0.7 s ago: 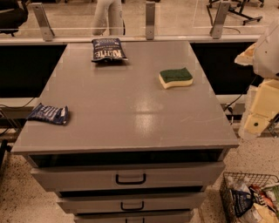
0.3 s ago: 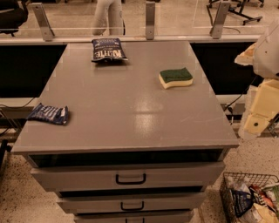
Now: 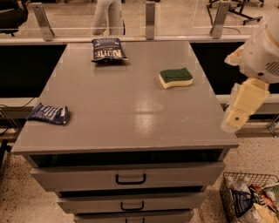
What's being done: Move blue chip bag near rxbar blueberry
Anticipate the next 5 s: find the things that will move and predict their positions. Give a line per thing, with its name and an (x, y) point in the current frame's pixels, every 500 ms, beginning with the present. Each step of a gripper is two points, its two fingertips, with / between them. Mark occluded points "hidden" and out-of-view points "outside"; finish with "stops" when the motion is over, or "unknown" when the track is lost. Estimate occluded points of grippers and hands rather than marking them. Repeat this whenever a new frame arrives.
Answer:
robot gripper with yellow fingers: (228, 129)/(226, 61) (187, 104)/(194, 48) (168, 90)/(180, 41) (159, 82)/(176, 37) (143, 74)/(163, 35) (124, 67)/(147, 34) (111, 59)/(135, 34) (103, 59)/(126, 37) (98, 59)/(119, 40) (96, 57)/(113, 43) (104, 52)/(109, 47)

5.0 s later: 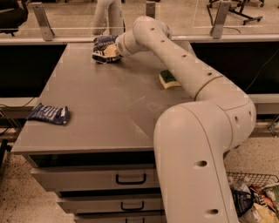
blue chip bag: (107, 49) (109, 44) (107, 42) (98, 46) (82, 59) (72, 76) (69, 84) (67, 87) (66, 90) stops
robot gripper with yellow fingers: (104, 52)/(109, 47) (107, 43)/(111, 39) (107, 40)/(111, 36) (103, 44)/(106, 40) (92, 57)/(95, 51) (82, 74)/(86, 67) (78, 82)/(82, 74) (76, 87)/(80, 77) (74, 92)/(78, 78) (83, 103)/(82, 67) (107, 93)/(111, 49)

